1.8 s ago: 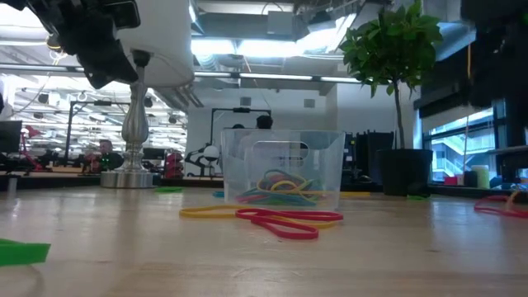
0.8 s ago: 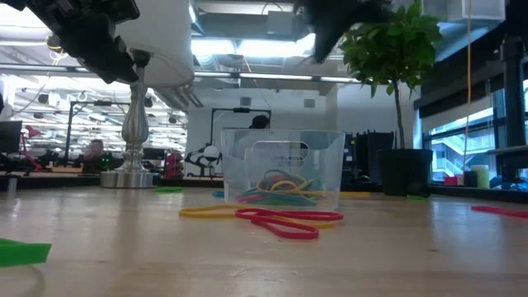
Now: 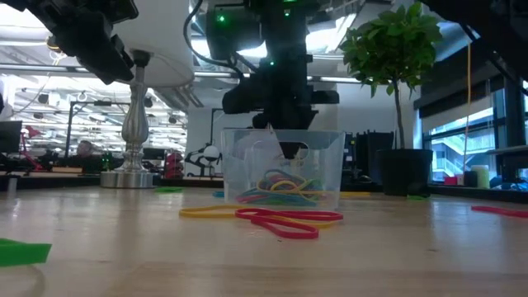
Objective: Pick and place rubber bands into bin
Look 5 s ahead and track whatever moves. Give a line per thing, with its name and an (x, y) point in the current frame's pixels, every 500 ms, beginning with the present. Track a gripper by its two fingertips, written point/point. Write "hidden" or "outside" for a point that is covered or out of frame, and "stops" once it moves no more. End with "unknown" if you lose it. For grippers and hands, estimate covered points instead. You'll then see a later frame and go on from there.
yellow rubber band: (285, 173) (285, 186) stops
green rubber band: (18, 252) (18, 252) (18, 252) (18, 252) (18, 252) (18, 252) (18, 252) (109, 95) (271, 31) (282, 118) (289, 174)
robot's left gripper: (131, 78)/(131, 78) (127, 82)/(127, 81) (124, 53)/(124, 53) (135, 21)/(135, 21) (83, 63)/(82, 62) (31, 164)/(9, 154) outside (64, 119)/(63, 118) (260, 53)/(260, 53) (295, 132)/(295, 132) (291, 164)/(293, 163)
robot's right gripper: (290, 161)/(292, 161) (284, 149)/(298, 148) (316, 55)/(322, 58) (447, 42)/(446, 47) outside outside outside outside outside outside (518, 107)/(515, 113)

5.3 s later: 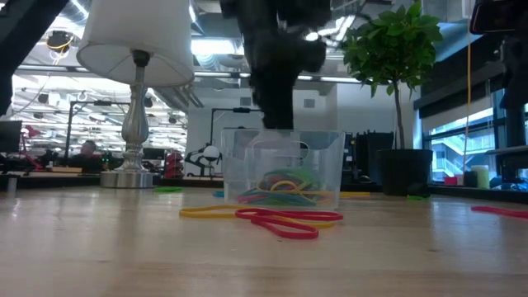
teal rubber band: hidden hidden hidden hidden hidden hidden (445, 21) (338, 57) (280, 117) (282, 171) (283, 179)
robot's left gripper: (288, 138)/(291, 134) (267, 78)/(269, 74) (218, 98)/(218, 98) (147, 79)/(147, 79) (118, 87)/(117, 87) (96, 104)/(96, 104) (117, 118)/(117, 117) (125, 129)/(125, 129) (142, 129)/(142, 129) stops
robot's right gripper: (518, 107)/(515, 112) (517, 104)/(514, 109) (525, 62)/(524, 63) outside outside outside (510, 50)/(509, 50) (332, 54)/(332, 54) (271, 132)/(271, 132) (272, 172)/(273, 172) (276, 160)/(281, 161)

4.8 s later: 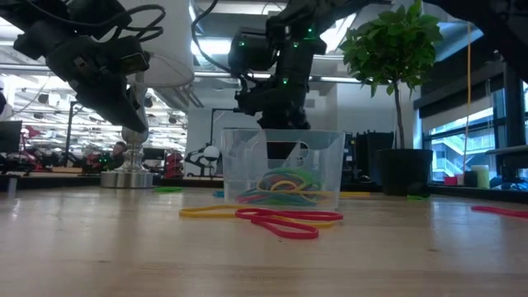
blue rubber band: (229, 195) (229, 195) (229, 195) (229, 195) (229, 195) (229, 195) (229, 195) (237, 157) (251, 126) (265, 141) (280, 157)
robot's left gripper: (144, 130)/(144, 130) (140, 129)/(140, 129) (126, 130)/(126, 130) (137, 133)/(136, 133) (164, 126)/(164, 124) (216, 149)/(215, 150) (228, 196)/(226, 200) (205, 176)/(205, 176) (256, 113)/(256, 113) (280, 148)/(280, 148) (283, 154)/(283, 154)
robot's right gripper: (271, 170)/(276, 171) (276, 126)/(280, 129) (320, 107)/(320, 107) (364, 138)/(365, 138) (411, 181)/(411, 181) (404, 183)/(404, 183) (402, 182)/(403, 182) (402, 182)/(402, 182) (396, 179)/(397, 179) (393, 177)/(393, 178) (393, 177)/(393, 177)

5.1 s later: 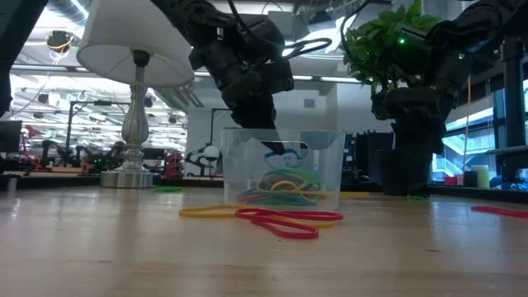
blue rubber band: (283, 160) (285, 177) stops
red rubber band: (505, 212) (505, 212) (505, 212) (505, 212) (505, 212) (506, 211) (507, 211) (489, 216) (484, 218) stops
robot's left gripper: (283, 154)/(283, 153) (284, 152)/(283, 150) (282, 97)/(283, 96) (258, 88)/(258, 88) (185, 105)/(185, 105) (145, 119)/(145, 118) (150, 114)/(150, 114) stops
robot's right gripper: (393, 177)/(393, 177) (393, 177)/(393, 177) (393, 177)/(393, 178) (424, 173)/(424, 173) (521, 161)/(523, 162) outside outside outside (514, 173)/(517, 174) (526, 215)/outside outside

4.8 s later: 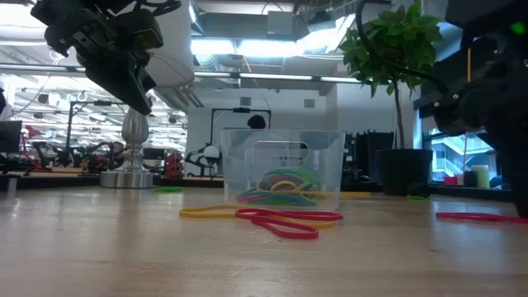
red rubber band: (484, 218) (484, 214) (425, 162) (342, 97) (280, 111) (286, 156) (290, 177) stops
robot's left gripper: (148, 113)/(148, 113) (150, 114)/(150, 114) (158, 110)/(158, 110) (159, 107)/(159, 107) (159, 107)/(159, 107) (159, 107)/(159, 107) (156, 105)/(156, 105) (166, 73)/(166, 73) (197, 109)/(197, 109) (205, 171)/(218, 171) (203, 216)/(206, 217)
robot's right gripper: outside outside (479, 163)/(479, 163) (345, 36)/(345, 36) (287, 59)/(287, 59) (288, 139)/(291, 139) (308, 127)/(317, 130) (409, 92)/(410, 93) outside outside outside

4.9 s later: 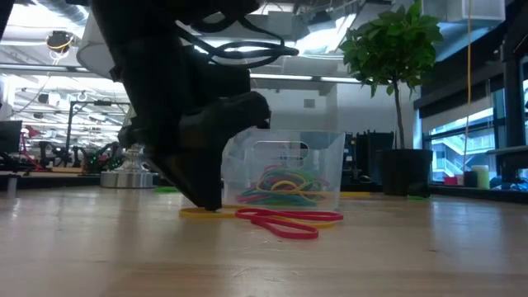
yellow rubber band: (256, 216) (239, 169) (238, 141) (260, 143) (283, 145) (295, 160) (291, 180) stops
red rubber band: (289, 223) (271, 221) (261, 220) (263, 222) stops
robot's left gripper: (204, 216)/(213, 219) (189, 154)/(189, 154) (243, 15)/(243, 15) (285, 23)/(285, 23) (290, 78)/(290, 78) (301, 111)/(306, 110) (263, 82)/(268, 82) (196, 101)/(196, 101) (147, 107)/(147, 107) stops

